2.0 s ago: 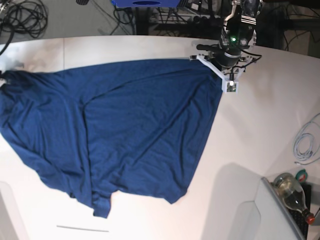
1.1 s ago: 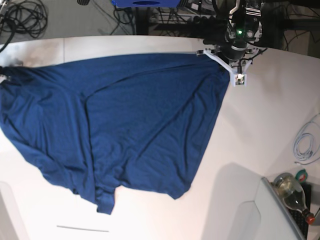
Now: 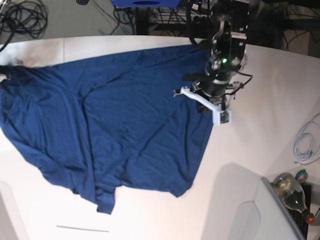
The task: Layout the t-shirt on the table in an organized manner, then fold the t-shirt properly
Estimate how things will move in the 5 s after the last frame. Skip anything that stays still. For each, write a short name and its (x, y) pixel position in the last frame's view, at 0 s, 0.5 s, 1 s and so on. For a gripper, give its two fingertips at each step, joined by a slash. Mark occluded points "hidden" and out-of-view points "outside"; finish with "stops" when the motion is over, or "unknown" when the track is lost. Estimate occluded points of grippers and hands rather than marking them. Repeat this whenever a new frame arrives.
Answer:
blue t-shirt: (114, 116) (114, 116) (114, 116) (114, 116) (112, 115) (110, 115) (109, 113) (107, 110) stops
robot's left gripper: (199, 109)/(199, 109) (202, 96)/(202, 96) (242, 91)/(242, 91) (244, 86)/(244, 86) (230, 95)/(230, 95) (208, 99)/(207, 99) (211, 100)/(211, 100) (212, 100)/(212, 100) (214, 112)/(214, 112) (213, 75)/(213, 75) (221, 81)/(221, 81)
robot's right gripper: (2, 83)/outside (11, 93)/outside (42, 104)/(28, 108) (38, 99)/(37, 99) (31, 87)/(30, 87) (33, 67)/(32, 67) (33, 53)/(32, 54) (30, 47)/(30, 47) stops

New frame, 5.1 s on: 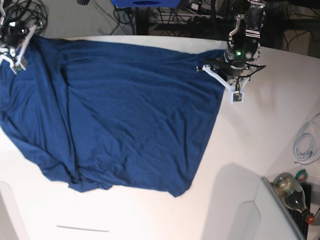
blue t-shirt: (106, 110) (106, 110) (106, 110) (106, 110) (106, 110) (106, 110) (106, 110) (106, 110) (103, 112) (101, 120) (101, 125)
robot's left gripper: (220, 82)/(220, 82) (226, 85)/(226, 85) (243, 70)/(221, 72) (232, 59)/(213, 62) (221, 56)/(221, 56) (223, 59)/(223, 59) (223, 59)/(223, 59) (226, 68)/(226, 68) (227, 83)/(227, 83) (222, 113)/(222, 113) (213, 124)/(213, 124)
robot's right gripper: (31, 45)/(31, 45) (17, 52)/(2, 54) (9, 63)/outside (7, 66)/outside (6, 65)/outside (13, 63)/outside (14, 61)/(4, 56) (9, 53)/(8, 53) (7, 67)/(6, 67) (2, 78)/(1, 78) (13, 95)/(12, 95)

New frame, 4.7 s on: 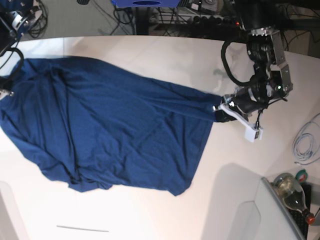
robot's left gripper: (217, 118)/(217, 118) (211, 119)/(211, 119) (211, 119)/(211, 119) (211, 117)/(210, 117) (205, 116)/(205, 116) (206, 116)/(206, 116) (209, 116)/(208, 116) (208, 117)/(208, 117) (212, 126)/(211, 126) (209, 130)/(209, 130) (208, 134)/(207, 134)
robot's right gripper: (8, 91)/(7, 91) (13, 95)/(13, 95) (5, 82)/(4, 81) (5, 83)/outside (21, 59)/(4, 53) (32, 62)/(14, 58) (30, 56)/(25, 55) (12, 68)/(12, 68) (14, 92)/(14, 92) (18, 99)/(17, 99) (23, 104)/(9, 97)

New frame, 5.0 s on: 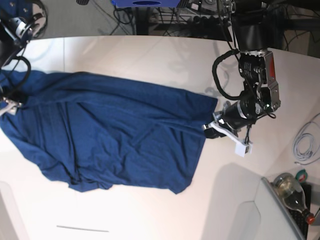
blue t-shirt: (102, 130) (102, 130) (102, 130) (102, 130) (102, 130) (102, 130) (102, 130) (102, 130) (102, 130) (106, 115) (108, 104)
robot's left gripper: (208, 134)/(207, 134) (230, 134)/(212, 138) (222, 94)/(206, 97) (214, 99)/(201, 105) (205, 102)/(202, 104) (204, 102)/(203, 102) (204, 102)/(204, 102) (206, 101)/(206, 102) (219, 114)/(218, 115) (219, 99)/(219, 99) (220, 76)/(219, 76)
robot's right gripper: (23, 104)/(9, 97) (10, 96)/outside (15, 89)/outside (11, 84)/outside outside (18, 67)/(5, 56) (13, 87)/(3, 74) (9, 83)/(5, 77) (4, 82)/(4, 81) (5, 64)/(5, 64) (7, 59)/(7, 59)

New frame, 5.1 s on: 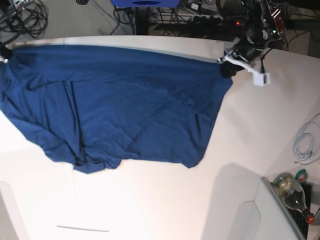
blue t-shirt: (109, 104) (111, 97) (112, 95) stops
robot's left gripper: (225, 74)/(225, 74) (228, 63)/(227, 64) (229, 63)/(228, 63) (267, 72)/(254, 78) (247, 96)/(247, 96) (222, 96)/(222, 96) (221, 87)/(221, 87) (222, 86)/(222, 86) (230, 86)/(230, 86) (230, 86)/(229, 86) (232, 82)/(232, 82)
robot's right gripper: (6, 61)/(6, 60) (6, 59)/(6, 59) (13, 57)/(4, 49) outside (23, 139)/(9, 136) (31, 137)/(17, 133) (24, 132)/(13, 127) (32, 135)/(19, 130) (20, 134)/(20, 134) (61, 159)/(43, 161) (67, 152)/(54, 153)

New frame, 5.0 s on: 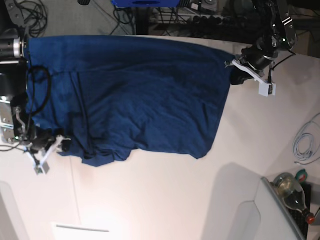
robot's left gripper: (232, 82)/(232, 82) (232, 80)/(232, 80) (232, 81)/(232, 81) (232, 80)/(232, 80) (232, 76)/(232, 76) (234, 74)/(233, 74) (243, 77)/(243, 77) (256, 80)/(256, 80) (263, 72)/(262, 72) (287, 63)/(287, 63) (293, 49)/(292, 49)
robot's right gripper: (67, 152)/(54, 153) (58, 153)/(58, 153) (40, 176)/(39, 176) (52, 161)/(35, 163) (87, 148)/(72, 150) (80, 148)/(79, 148) (83, 136)/(83, 136) (115, 96)/(115, 96) (144, 76)/(143, 76) (138, 101)/(121, 112) (124, 106)/(107, 111)

